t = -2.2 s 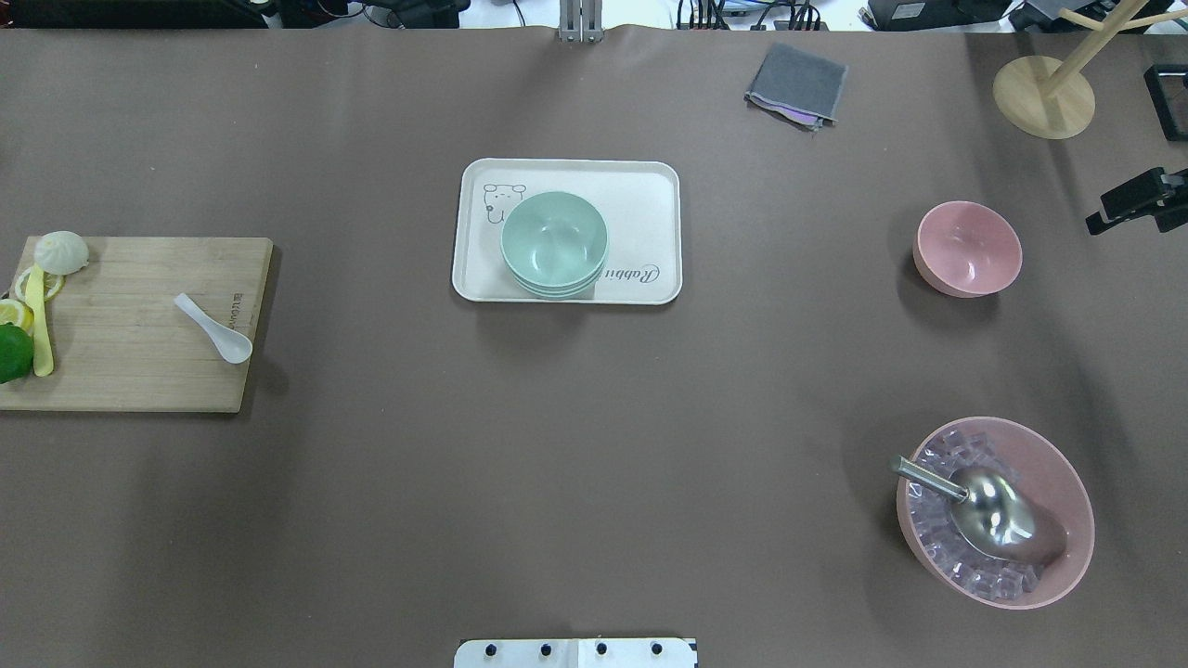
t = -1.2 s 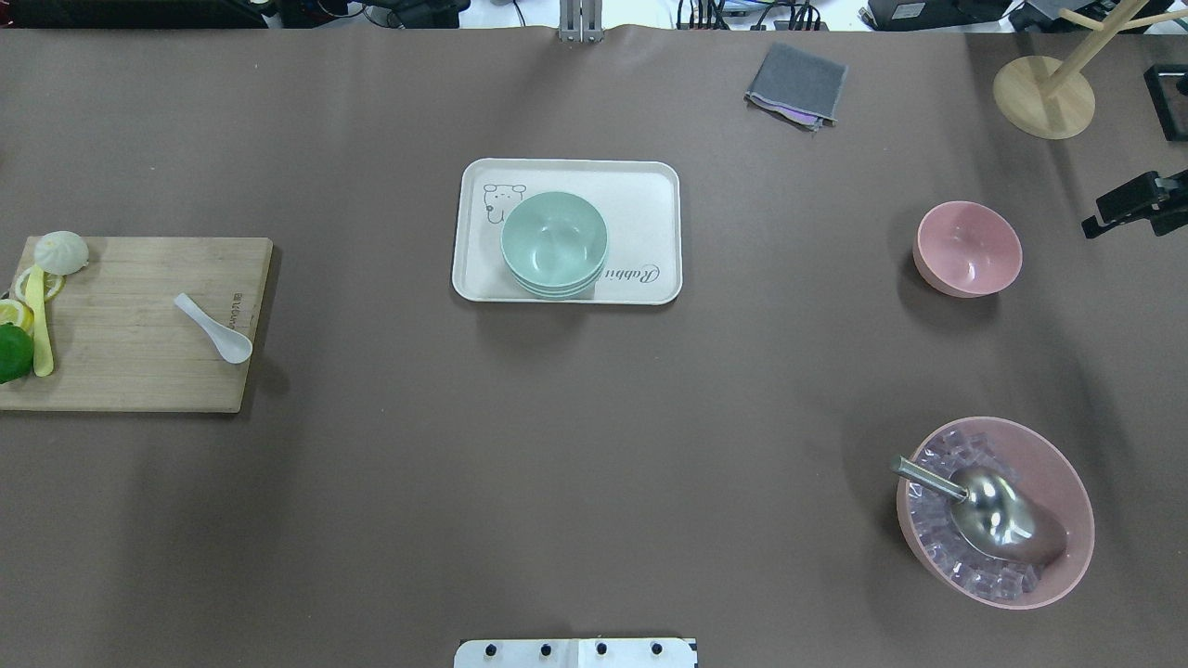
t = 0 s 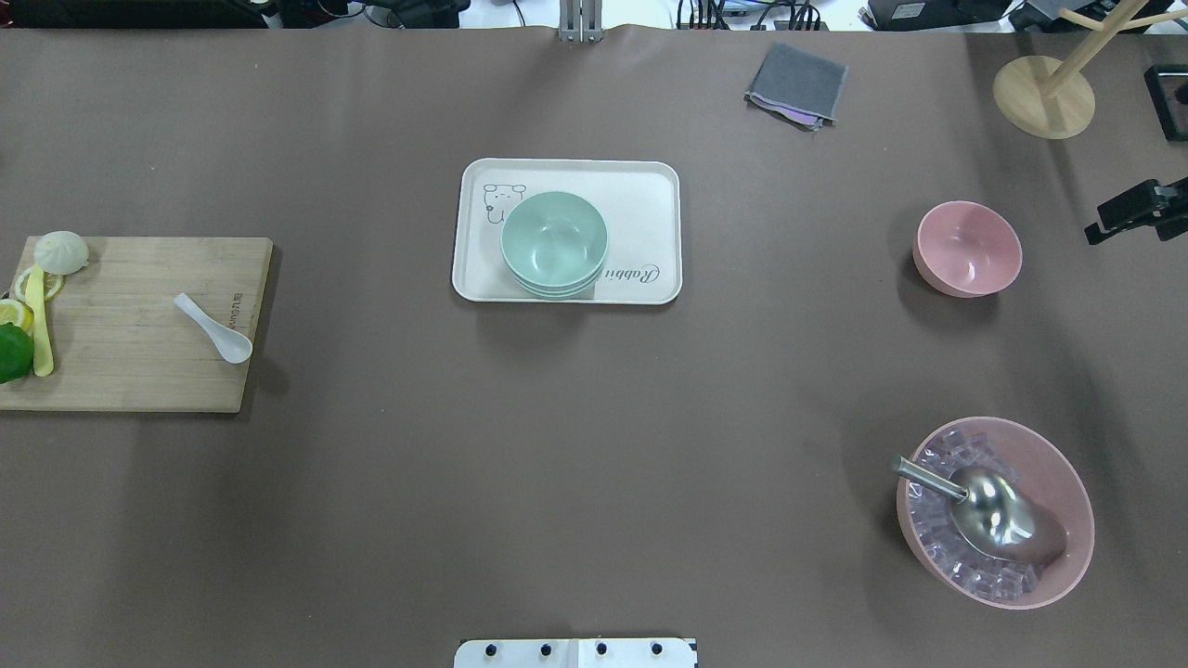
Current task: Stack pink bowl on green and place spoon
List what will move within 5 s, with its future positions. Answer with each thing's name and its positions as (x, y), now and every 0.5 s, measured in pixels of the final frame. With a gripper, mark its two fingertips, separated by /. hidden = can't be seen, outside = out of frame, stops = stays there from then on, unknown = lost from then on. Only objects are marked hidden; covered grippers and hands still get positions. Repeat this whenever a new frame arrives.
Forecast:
small pink bowl: (967, 249) (967, 249) (967, 249) (967, 249) (967, 249) (967, 249) (967, 249) (967, 249) (967, 253) (950, 248) (845, 205)
robot's left gripper: outside outside outside outside outside outside outside outside outside outside/(14, 259) outside/(49, 252)
robot's right gripper: (1092, 237)/(1158, 233) (1113, 228)/(1182, 224) (1133, 231)/outside (1147, 241)/outside (1132, 235)/outside (1062, 256)/(1134, 253) (1009, 256)/(1076, 256) (985, 255)/(1041, 259) (997, 264)/(1031, 266) (1004, 260)/(1008, 260) (908, 212)/(912, 214)

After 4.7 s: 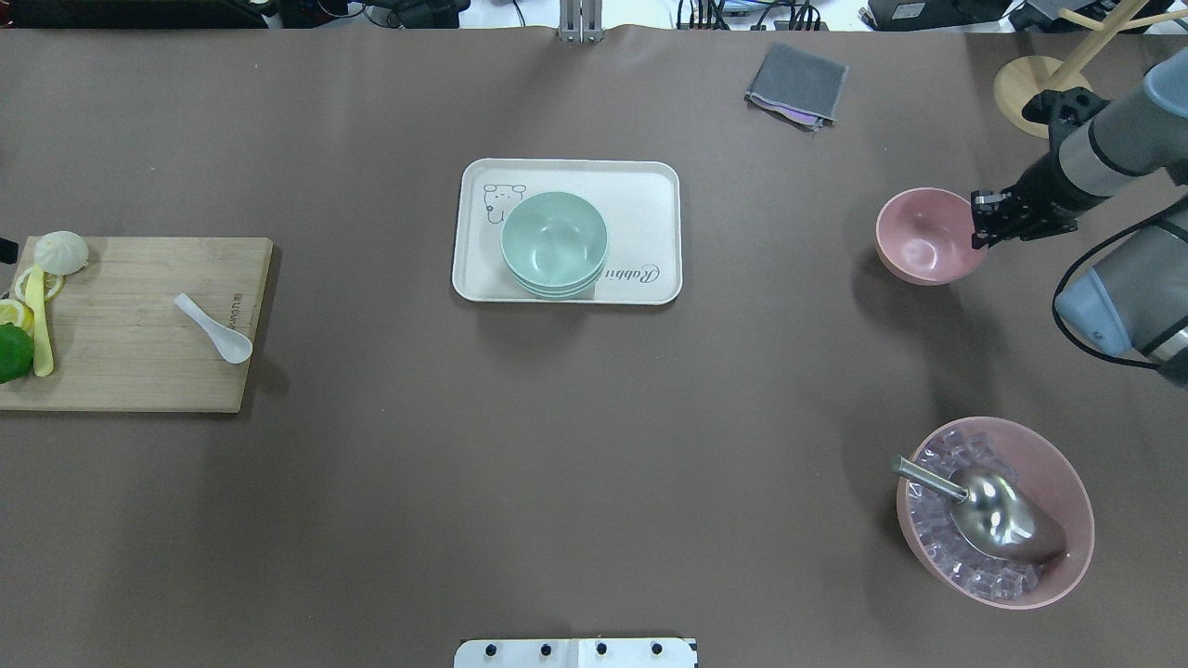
small pink bowl: (930, 236) (778, 181) (681, 190) (590, 207) (540, 223) (553, 238) stops
white ceramic spoon: (217, 330) (217, 330) (217, 330) (217, 330) (217, 330) (217, 330) (229, 330) (269, 317) (379, 260) (491, 203) (536, 196)
robot's left gripper: outside/(19, 256) (11, 263)/(81, 247) (35, 262)/(103, 245) (50, 270)/(119, 254) (137, 311)/(207, 290) (187, 326)/(248, 303) (214, 328)/(238, 319) (241, 322)/(247, 320) (371, 254)/(375, 251) (503, 180)/(507, 177) (527, 209)/(554, 193)
robot's right gripper: (978, 243)/(982, 244) (825, 199)/(828, 201) (638, 222)/(641, 224) (583, 239)/(586, 241) (582, 241)/(596, 252) (568, 220)/(624, 264) (573, 221)/(631, 265) (584, 222)/(641, 266) (684, 215)/(743, 256) (820, 215)/(882, 246) (856, 228)/(919, 254)

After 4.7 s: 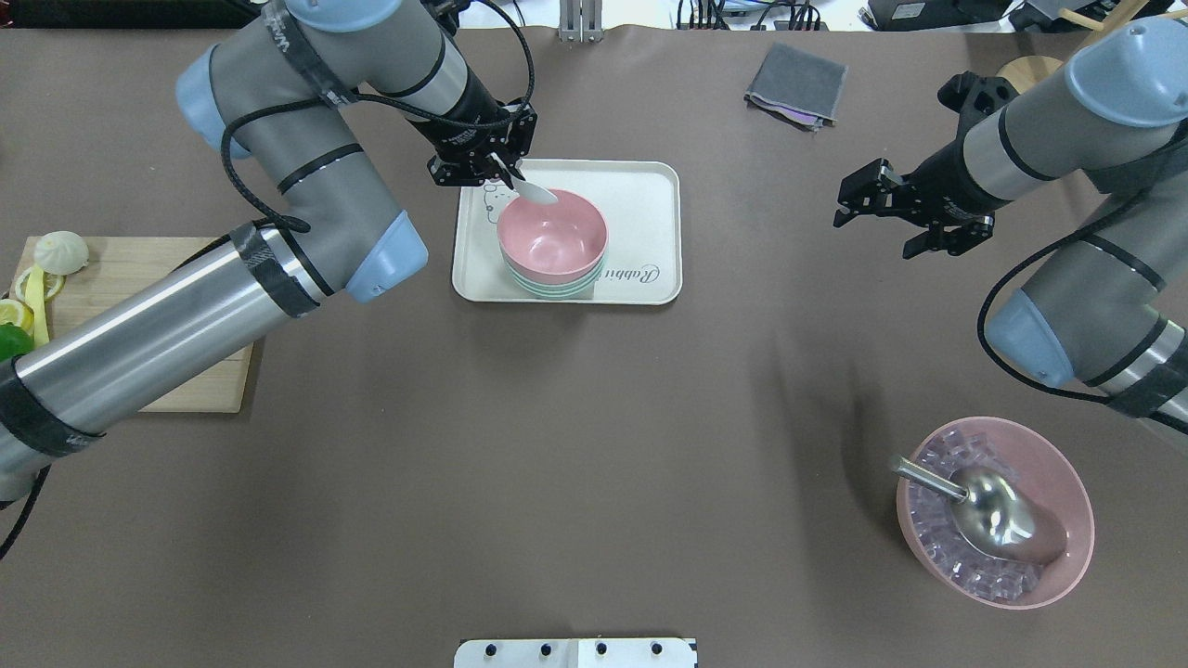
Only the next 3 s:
white ceramic spoon: (527, 187) (543, 203) (559, 219) stops
robot's left gripper: (526, 187)/(531, 184) (497, 212)/(550, 179) (322, 212)/(386, 184) (70, 239)/(139, 244) outside outside outside
robot's right gripper: (848, 225)/(911, 252) (860, 226)/(923, 252) (946, 217)/(1012, 235) (1109, 221)/(1180, 215) (1186, 233)/outside outside outside

